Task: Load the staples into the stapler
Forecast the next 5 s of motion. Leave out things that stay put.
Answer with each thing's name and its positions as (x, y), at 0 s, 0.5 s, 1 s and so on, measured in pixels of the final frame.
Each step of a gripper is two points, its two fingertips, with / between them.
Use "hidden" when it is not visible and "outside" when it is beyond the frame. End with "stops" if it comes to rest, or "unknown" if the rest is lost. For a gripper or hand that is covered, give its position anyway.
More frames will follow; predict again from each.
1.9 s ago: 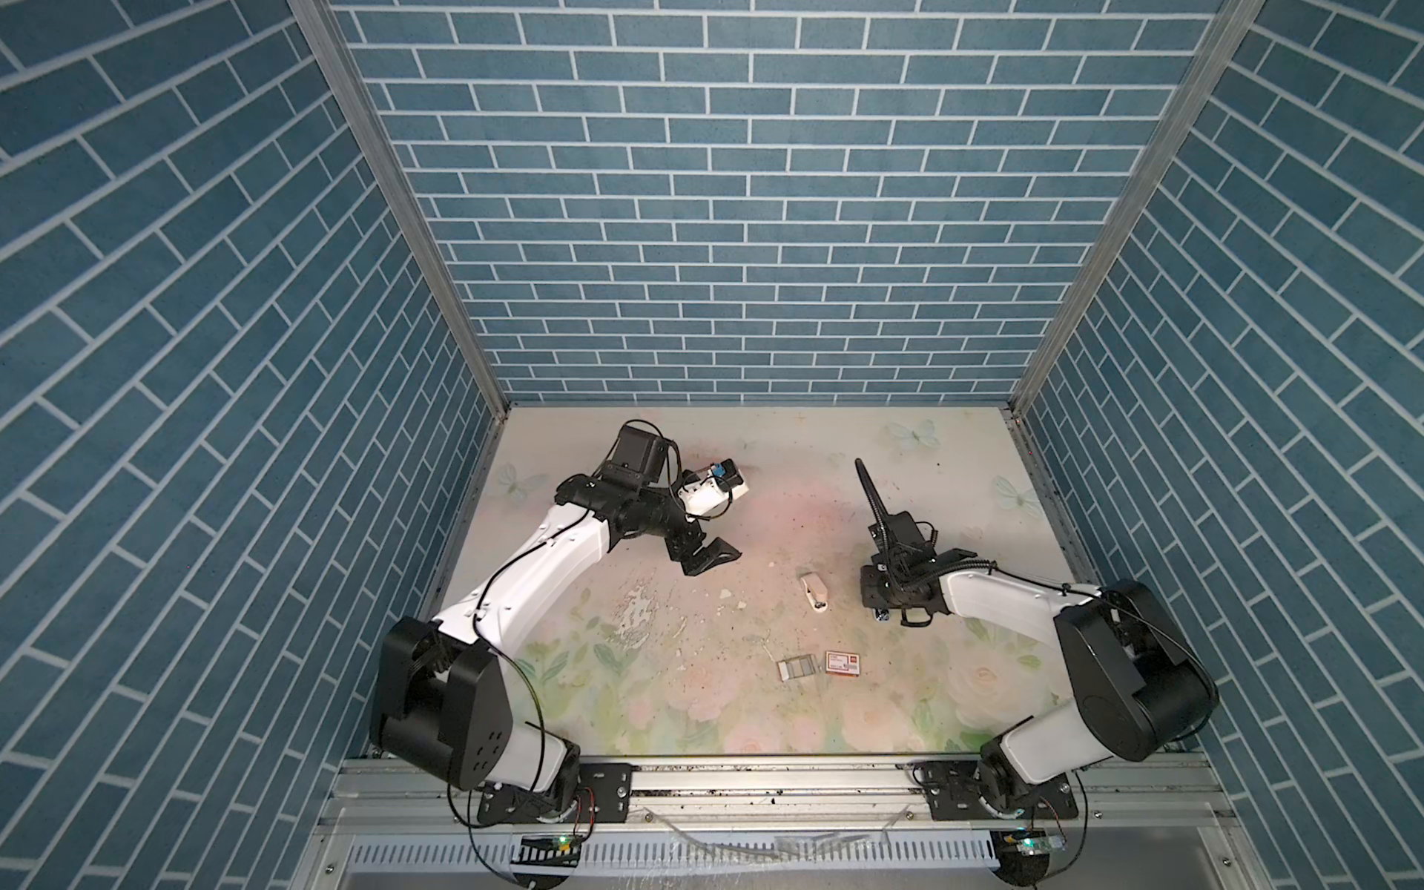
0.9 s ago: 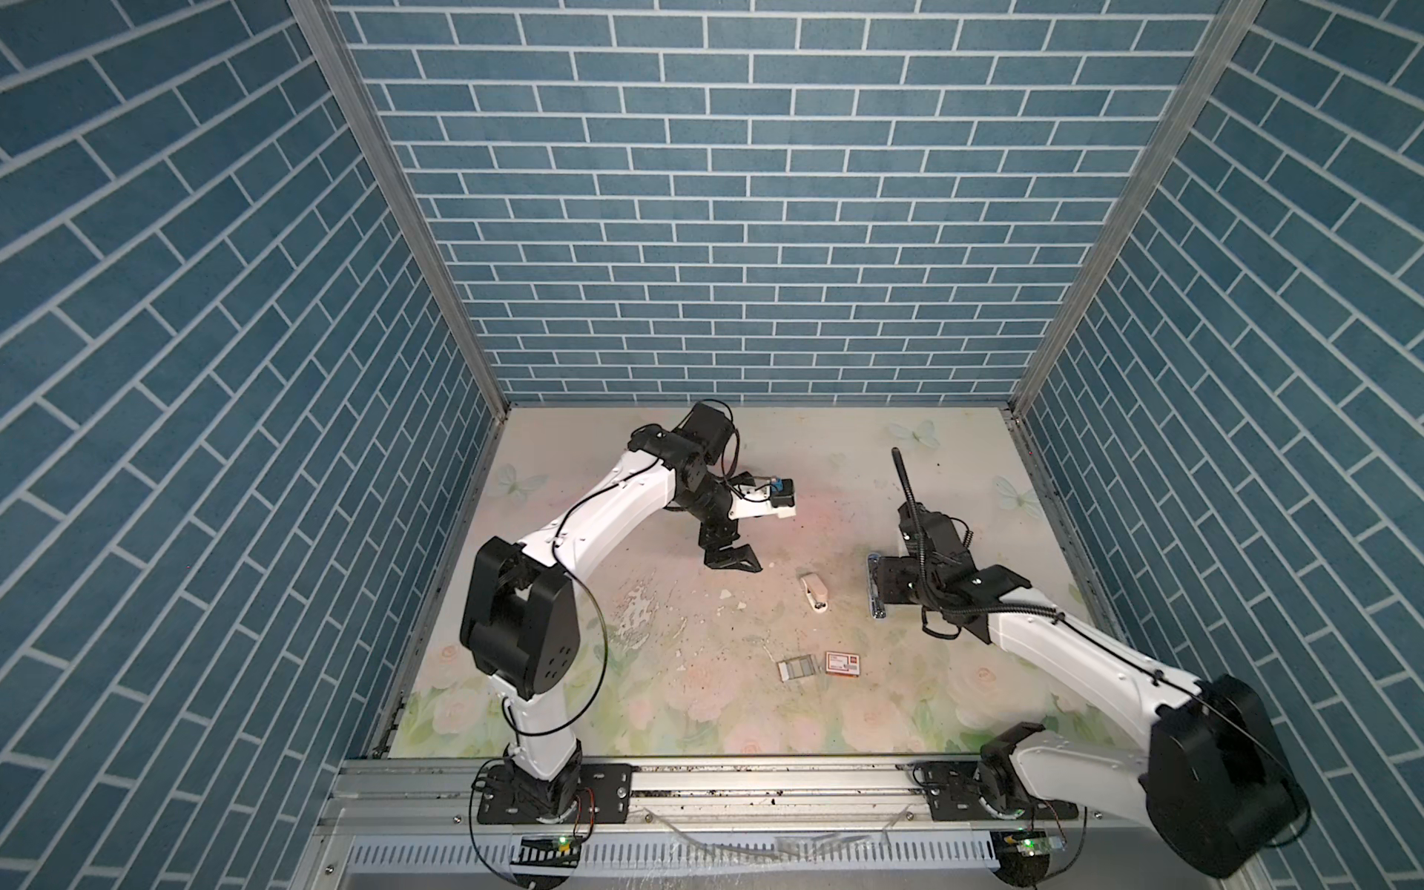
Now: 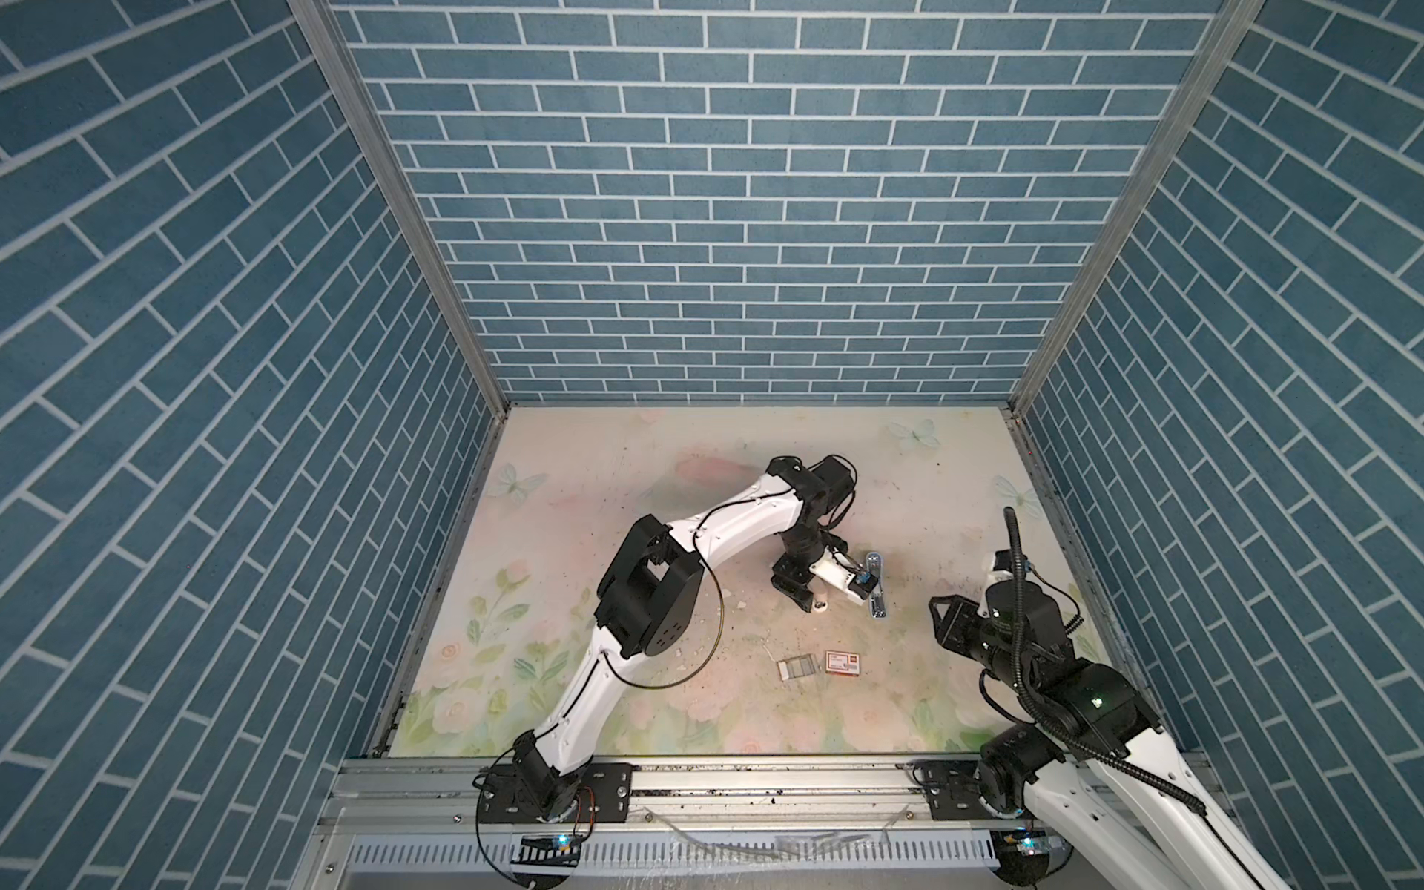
small pink stapler: (814, 590) (814, 590) (814, 590) (814, 590) (814, 590) (814, 590) (814, 590) (814, 590) (813, 590) (795, 590) (768, 590)
robot's left gripper: (832, 577)/(806, 609) (826, 586)/(808, 608) (824, 589)/(812, 605) (824, 590)/(813, 605) (827, 585)/(816, 600) (826, 585)/(814, 603) (823, 588)/(814, 601) (822, 589)/(811, 605) (821, 590)/(814, 601) (809, 580)/(803, 592) (770, 586)/(767, 599)
robot's right gripper: (931, 602)/(950, 609) (929, 604)/(948, 611) (930, 604)/(948, 611) (929, 603)/(947, 610) (928, 603)/(946, 610) (927, 604)/(945, 611) (927, 604)/(945, 611) (927, 604)/(945, 611) (927, 604)/(944, 611) (900, 607)/(916, 613) (824, 588)/(836, 591)

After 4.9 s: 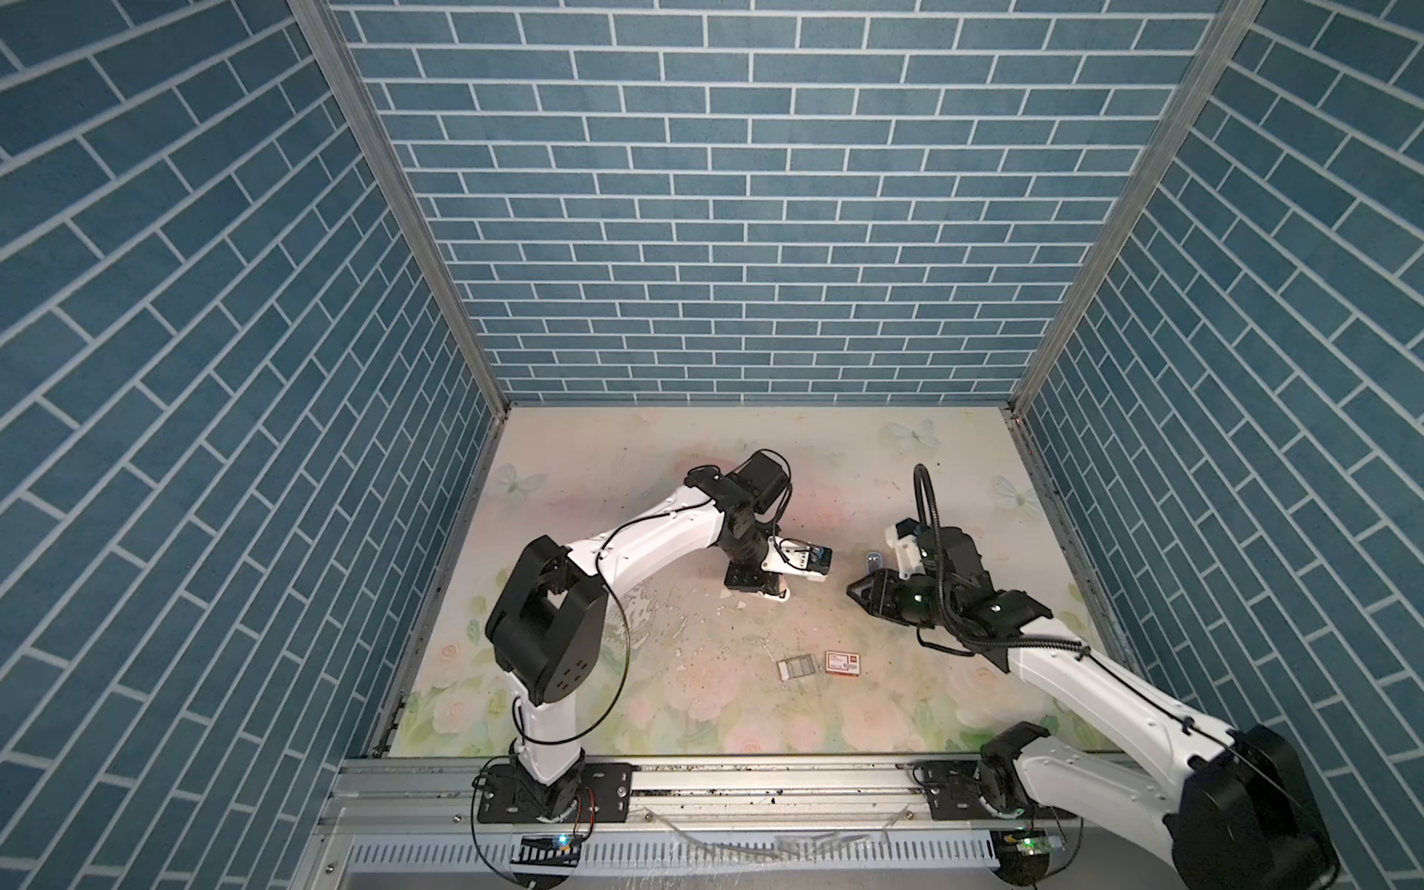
small pink stapler: (768, 590) (769, 592) (770, 592) (770, 589) (770, 585) (770, 577) (779, 578) (788, 580) stops
robot's left gripper: (777, 580)/(775, 593) (767, 591)/(766, 604) (775, 583)/(774, 597) (779, 578)/(779, 592) (791, 566)/(792, 579) (780, 543)/(783, 556) (797, 545)/(799, 554) (803, 552)/(803, 560) (808, 554)/(807, 561) (808, 552)/(807, 564) (793, 534)/(796, 562)
robot's right gripper: (847, 590)/(859, 594) (792, 596)/(802, 598) (783, 593)/(793, 595) (785, 598)/(794, 599) (778, 599)/(787, 601) (790, 603)/(802, 604) (798, 588)/(811, 579) (787, 584)/(800, 575) stops

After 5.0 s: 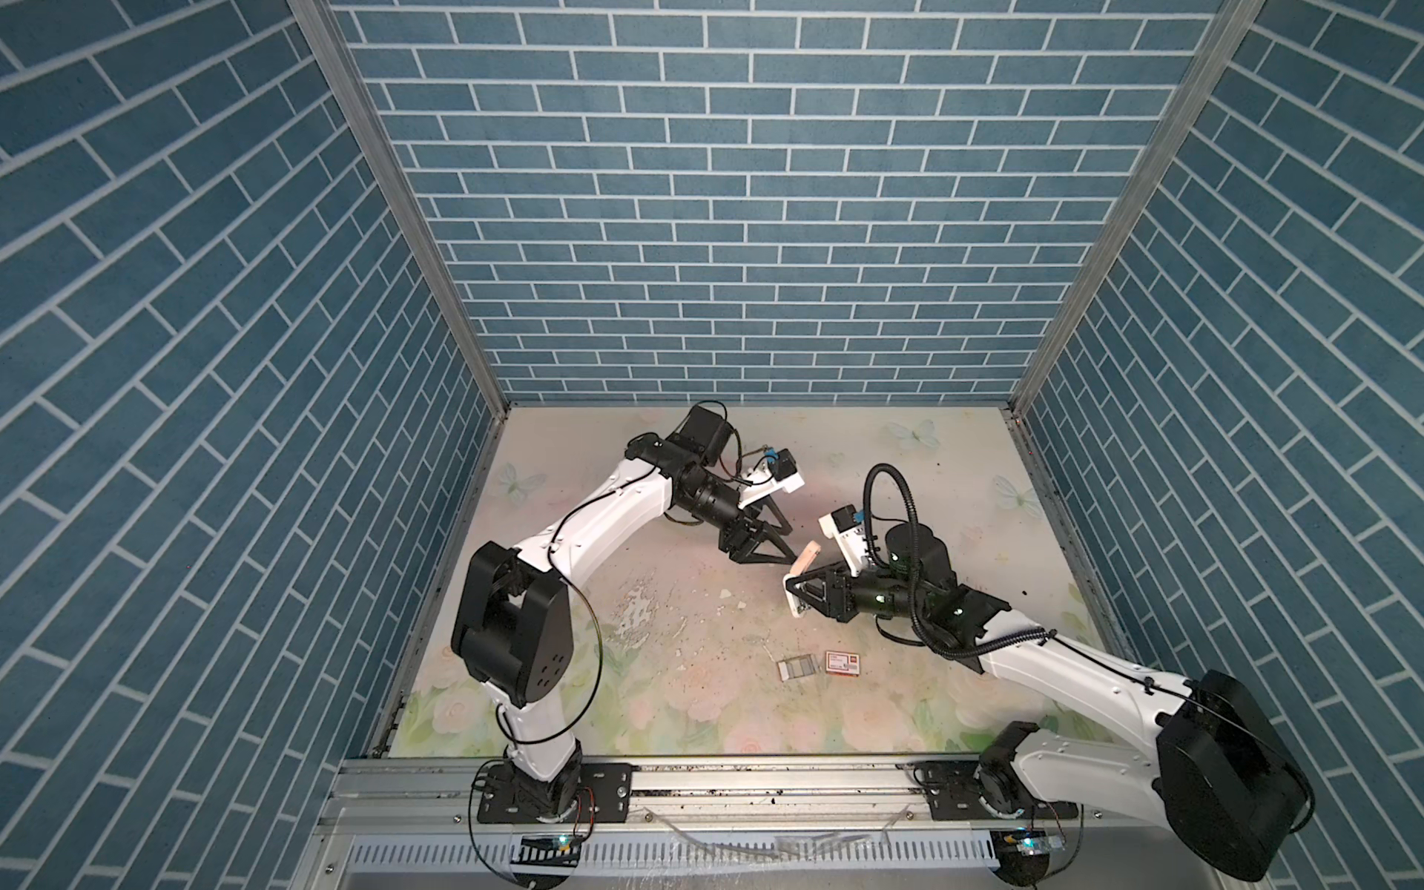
robot's left gripper: (789, 530)/(792, 558) (724, 481)/(741, 511) (713, 489)/(734, 516) (712, 491)/(734, 518) (712, 493)/(734, 520) (710, 494)/(733, 522) (709, 501)/(732, 530) (713, 508)/(735, 536) stops
robot's right gripper: (787, 584)/(795, 580) (805, 589)/(817, 586) (814, 587)/(828, 585) (816, 593)/(829, 590) (814, 594)/(831, 592) (814, 593)/(834, 590) (813, 626)/(829, 622) (794, 674)/(807, 669) stops

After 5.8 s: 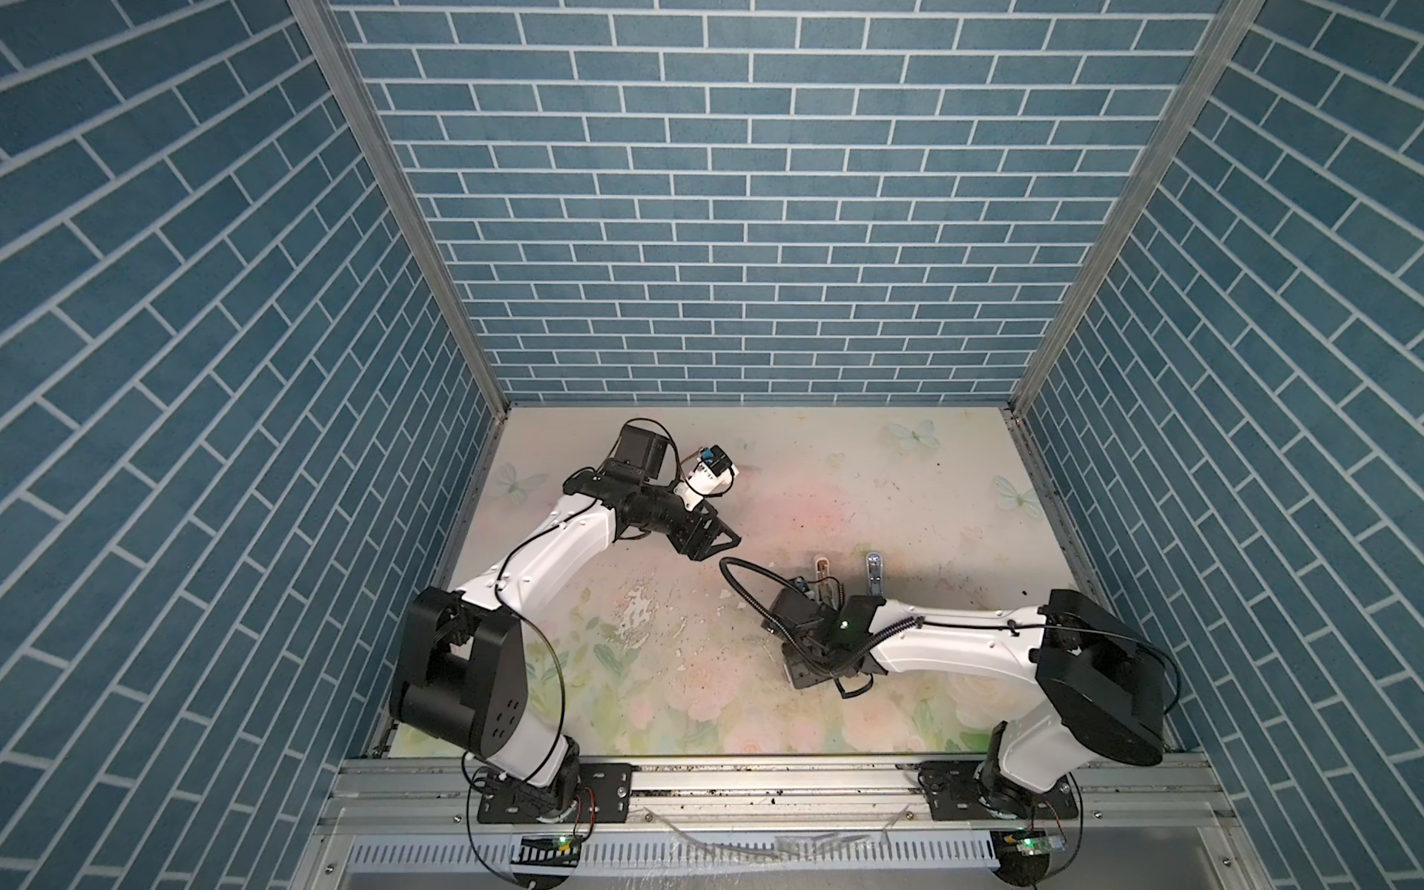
robot's right gripper: (800, 664)/(812, 659) (801, 664)/(814, 659) (801, 664)/(812, 659) (801, 663)/(812, 659) (802, 662)/(810, 659) (802, 662)/(809, 659) (802, 658)/(809, 656) (802, 655)/(808, 652) (800, 630)/(806, 629) (807, 581)/(813, 580) (825, 589)/(831, 587)

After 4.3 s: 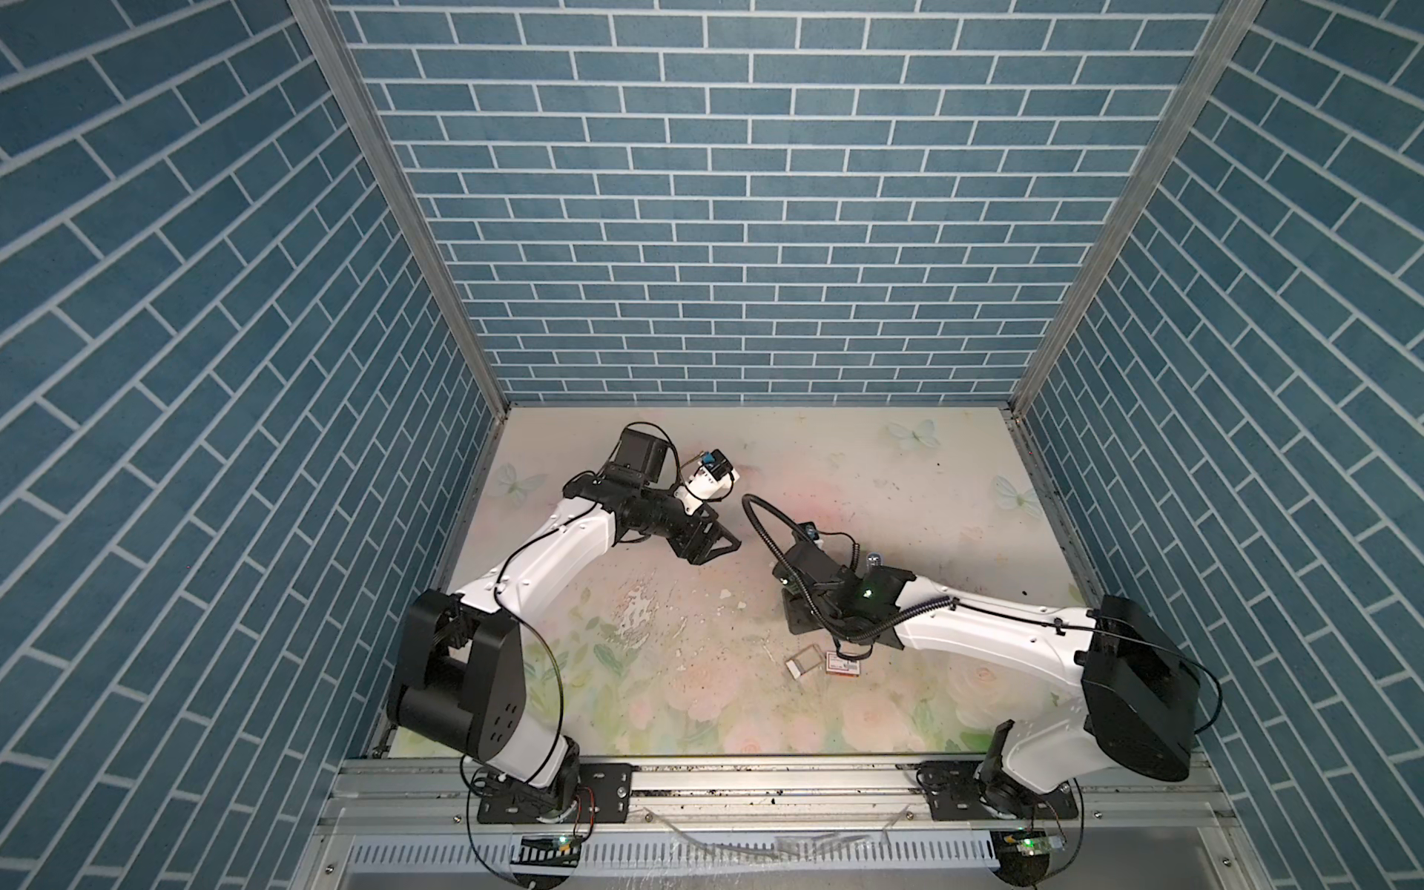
robot's right gripper: (798, 597)/(804, 595) (816, 581)/(822, 579) (822, 581)/(828, 579) (824, 588)/(830, 587) (823, 587)/(829, 586) (824, 592)/(830, 591) stops

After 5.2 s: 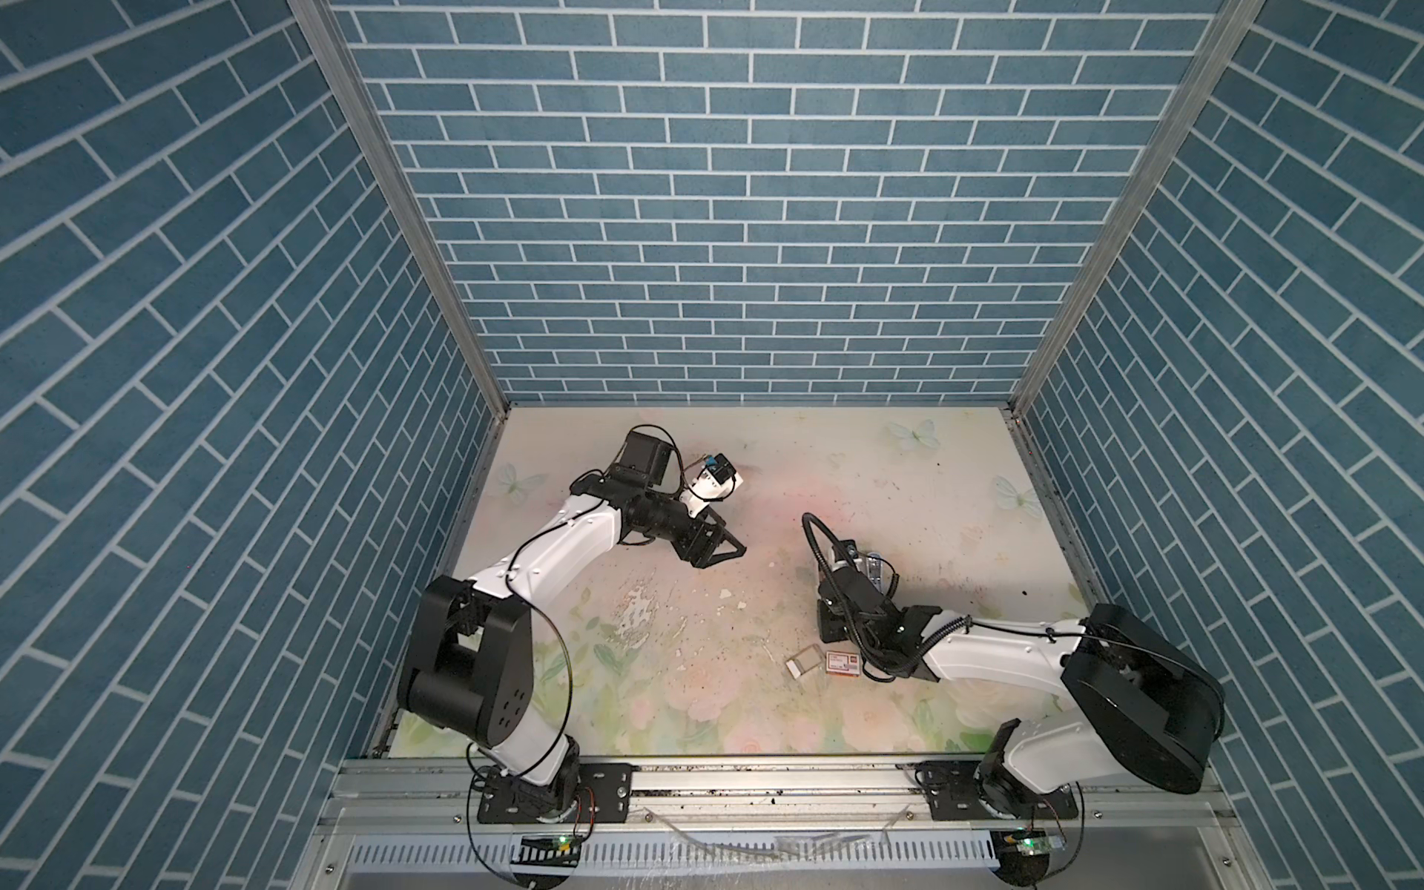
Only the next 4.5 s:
robot's right gripper: (825, 600)/(835, 599) (824, 603)/(838, 600) (826, 573)/(845, 571) (832, 587)/(851, 585) (825, 587)/(843, 585) (825, 591)/(843, 589) (827, 597)/(844, 595) (825, 589)/(845, 587) (822, 608)/(842, 606) (811, 597)/(824, 595)

